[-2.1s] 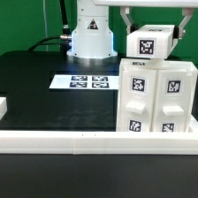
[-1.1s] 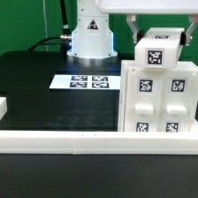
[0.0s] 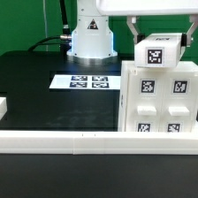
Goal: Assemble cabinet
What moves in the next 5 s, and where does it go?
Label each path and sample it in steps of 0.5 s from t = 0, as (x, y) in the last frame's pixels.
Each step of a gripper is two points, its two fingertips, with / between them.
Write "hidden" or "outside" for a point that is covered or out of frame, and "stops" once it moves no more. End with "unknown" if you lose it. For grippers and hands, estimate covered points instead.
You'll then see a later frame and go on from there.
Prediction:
gripper: (144, 46)/(180, 46) (144, 46)/(180, 46) (146, 45)/(178, 47) (151, 44)/(172, 49) (157, 44)/(166, 50) (162, 44)/(159, 50) (166, 42)/(164, 50) (171, 31)/(175, 36) (162, 33)/(188, 38) (146, 35)/(191, 36) (141, 36)/(196, 34)

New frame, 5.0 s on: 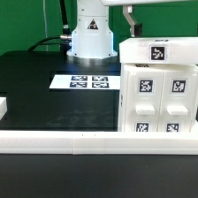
gripper: (141, 36)/(196, 34) (141, 37)/(194, 33) (150, 40)/(189, 35) (153, 42)/(177, 38) (158, 44)/(178, 40) (158, 48)/(178, 43) (160, 54)/(183, 50) (161, 52)/(179, 50) (156, 51)/(182, 50) (147, 51)/(182, 52) (144, 50)/(182, 52)

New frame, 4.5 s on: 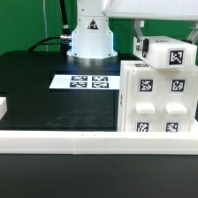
white cabinet top block: (163, 52) (163, 52) (162, 52) (162, 52) (163, 53) (162, 53) (160, 54) stops
gripper: (147, 51)/(182, 52) (144, 50)/(182, 52) (143, 49)/(180, 53) (143, 50)/(172, 54) (150, 51)/(166, 55) (162, 51)/(163, 56) (165, 47)/(168, 54) (170, 40)/(176, 44) (161, 39)/(189, 43) (149, 38)/(195, 38) (140, 39)/(195, 36)

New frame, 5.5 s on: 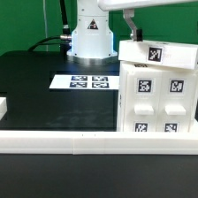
white cabinet top block: (159, 54) (159, 54) (159, 54) (159, 54) (160, 54) (158, 54) (155, 54) (153, 55) (154, 55) (158, 55) (161, 55)
white cabinet body with doors: (157, 101) (157, 101) (157, 101) (157, 101) (157, 101) (154, 101) (151, 101) (150, 102) (154, 102) (157, 102) (160, 103)
gripper: (143, 40)/outside (149, 41)/(196, 35) (156, 47)/(191, 42) (154, 51)/(187, 45) (151, 55)/(181, 50) (141, 54)/(167, 51) (137, 54)/(170, 52) (133, 53)/(170, 53) (135, 53)/(171, 54) (142, 52)/(171, 55) (148, 51)/(166, 55)

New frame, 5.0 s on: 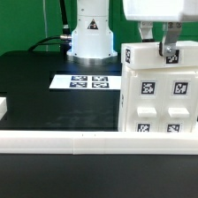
white cabinet top block: (161, 55) (164, 55) (163, 56) (161, 56) (159, 57) (157, 57) stops
white cabinet body with doors: (160, 103) (161, 103) (160, 103) (158, 102) (156, 101) (154, 101) stops
gripper: (148, 51)/(166, 55) (154, 50)/(160, 54) (162, 49)/(155, 55) (168, 47)/(160, 52) (171, 43)/(164, 49) (176, 37)/(172, 38) (157, 38)/(186, 40) (146, 40)/(189, 39) (139, 40)/(194, 38) (134, 41)/(190, 38) (138, 43)/(189, 40)

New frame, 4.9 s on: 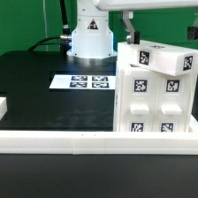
white cabinet top block: (157, 57) (157, 57) (157, 57) (157, 57) (159, 57) (161, 58) (161, 57) (160, 57) (161, 57) stops
white cabinet body with doors: (154, 101) (154, 101) (154, 101) (154, 101) (155, 101) (156, 101) (157, 101) (159, 101) (160, 102) stops
gripper: (137, 43)/(188, 40) (140, 45)/(186, 40) (141, 47)/(188, 42) (143, 55)/(189, 51) (147, 55)/(181, 52) (146, 55)/(180, 52) (144, 54)/(182, 53) (141, 52)/(179, 53) (142, 51)/(172, 54) (146, 50)/(162, 55) (150, 49)/(158, 55)

